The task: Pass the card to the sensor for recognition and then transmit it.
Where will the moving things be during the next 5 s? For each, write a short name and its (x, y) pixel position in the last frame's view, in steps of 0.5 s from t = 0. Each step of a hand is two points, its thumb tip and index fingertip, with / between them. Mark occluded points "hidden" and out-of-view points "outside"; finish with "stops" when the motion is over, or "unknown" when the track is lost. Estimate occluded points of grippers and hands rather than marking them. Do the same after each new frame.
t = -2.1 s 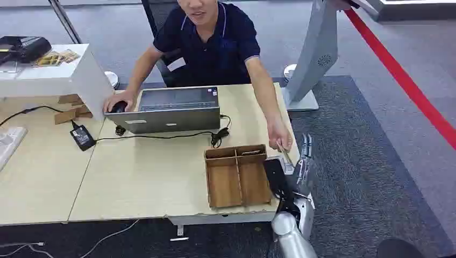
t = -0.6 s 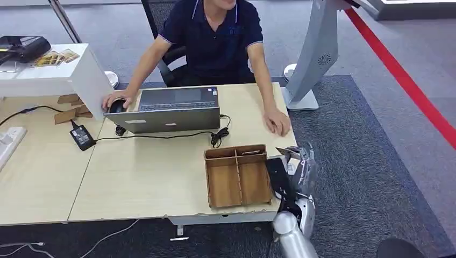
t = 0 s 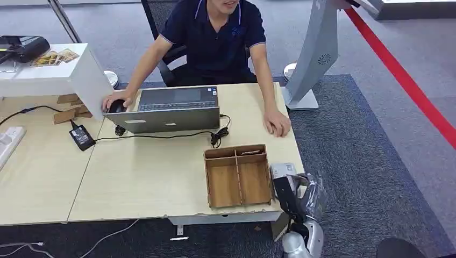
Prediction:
yellow printed card: (297, 180) (296, 181) (298, 176) (304, 161) (297, 143) (287, 140) (281, 138) (269, 128) (285, 112) (280, 114) (287, 107)
five-fingered robot hand: (294, 181)/(294, 176) (294, 182)/(294, 177) (296, 177)/(296, 172) (304, 162)/(302, 156) (296, 145)/(295, 140) (287, 142)/(285, 136) (282, 142)/(288, 132) (268, 146)/(304, 119) (263, 150)/(299, 120) (256, 156)/(286, 123) (250, 159)/(275, 124)
human hand on the right: (271, 133)/(279, 136) (271, 133)/(278, 136) (271, 133)/(278, 135) (278, 128)/(282, 135) (302, 109)/(296, 133) (296, 116)/(285, 139) (290, 118)/(280, 137) (276, 121)/(274, 130) (283, 112)/(287, 116) (278, 111)/(281, 116) (286, 104)/(287, 111)

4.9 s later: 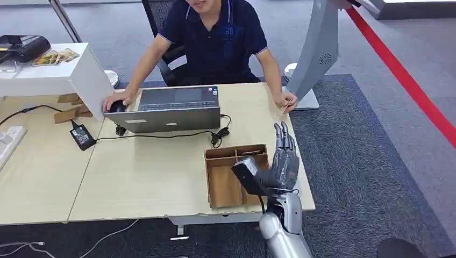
five-fingered robot hand: (251, 159)/(276, 124) (247, 158)/(270, 123) (243, 158)/(265, 122) (242, 158)/(263, 122) (245, 158)/(266, 123) (246, 158)/(266, 122) (245, 156)/(264, 120) (245, 155)/(264, 119) (245, 155)/(263, 119) (245, 156)/(262, 120) (243, 158)/(260, 122)

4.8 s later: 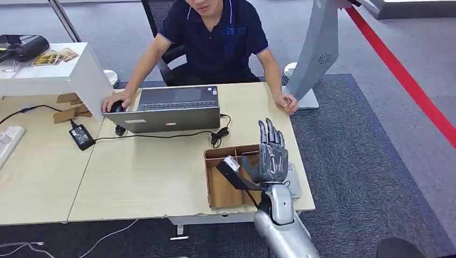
five-fingered robot hand: (243, 158)/(260, 121) (244, 160)/(259, 123) (243, 160)/(259, 124) (244, 161)/(259, 125) (244, 160)/(260, 124) (245, 160)/(260, 124) (246, 158)/(259, 125) (247, 156)/(257, 128) (248, 154)/(253, 135) (248, 155)/(252, 142) (249, 158)/(253, 148)
human hand on the right: (286, 105)/(291, 113) (286, 105)/(291, 113) (286, 105)/(290, 113) (283, 108)/(288, 116) (251, 35)/(244, 42) (244, 15)/(234, 19) (244, 13)/(235, 16) (242, 12)/(232, 17) stops

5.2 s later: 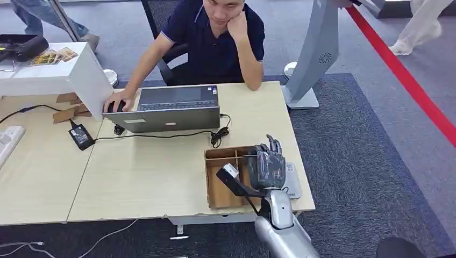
yellow printed card: hidden hidden hidden (307, 108) (305, 112) (290, 122) (271, 112) (255, 91) (248, 84) (244, 86) (243, 85)
yellow printed card: (252, 155) (249, 158) (304, 118) (353, 119) (336, 124) (291, 129) (266, 113) (252, 88) (246, 83) (242, 85) (241, 84)
five-fingered robot hand: (250, 158)/(254, 150) (249, 160)/(250, 153) (302, 121)/(307, 116) (356, 132)/(359, 127) (340, 134)/(342, 130) (294, 136)/(296, 131) (271, 142)/(289, 124) (261, 148)/(303, 117) (268, 159)/(313, 136) (273, 175)/(314, 152) (272, 181)/(312, 156)
human hand on the right: (241, 13)/(231, 19) (241, 13)/(231, 19) (249, 11)/(242, 14) (301, 74)/(296, 87) (317, 105)/(314, 121) (300, 116)/(296, 131) (278, 109)/(275, 123) (257, 89)/(260, 101) (245, 81)/(247, 88) (241, 83)/(239, 90) (240, 81)/(239, 89)

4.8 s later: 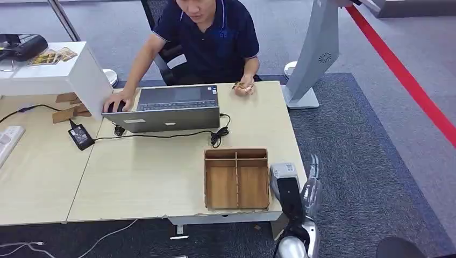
yellow printed card: (243, 87) (242, 82) hidden (218, 33) hidden hidden (218, 29) hidden hidden hidden hidden
yellow printed card: (240, 86) (242, 81) hidden (218, 33) hidden hidden (218, 29) hidden hidden hidden hidden
five-fingered robot hand: (273, 180)/(313, 155) (271, 181)/(311, 158) (271, 182)/(310, 159) (271, 182)/(309, 160) (271, 182)/(309, 160) (271, 182)/(309, 160) (272, 182)/(307, 161) (276, 182)/(298, 165) (280, 181)/(290, 170) (278, 182)/(294, 171) (270, 181)/(306, 160)
human hand on the right: (240, 85)/(238, 92) (241, 76)/(242, 85) (227, 57)/(218, 61) (219, 16)/(212, 24) (232, 10)/(223, 21) (228, 14)/(217, 24) (226, 17)/(214, 26) (228, 16)/(216, 26) (231, 14)/(219, 25) stops

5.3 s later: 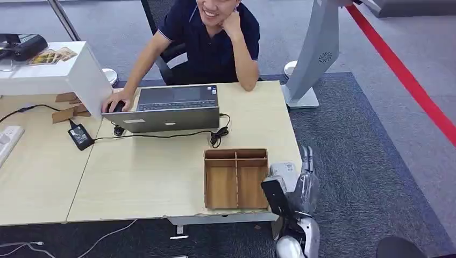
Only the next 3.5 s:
five-fingered robot hand: (269, 178)/(304, 147) (277, 173)/(317, 144) (285, 174)/(305, 157) (290, 175)/(291, 170) (288, 174)/(297, 164) (283, 178)/(310, 157) (287, 175)/(291, 165) (286, 179)/(284, 175)

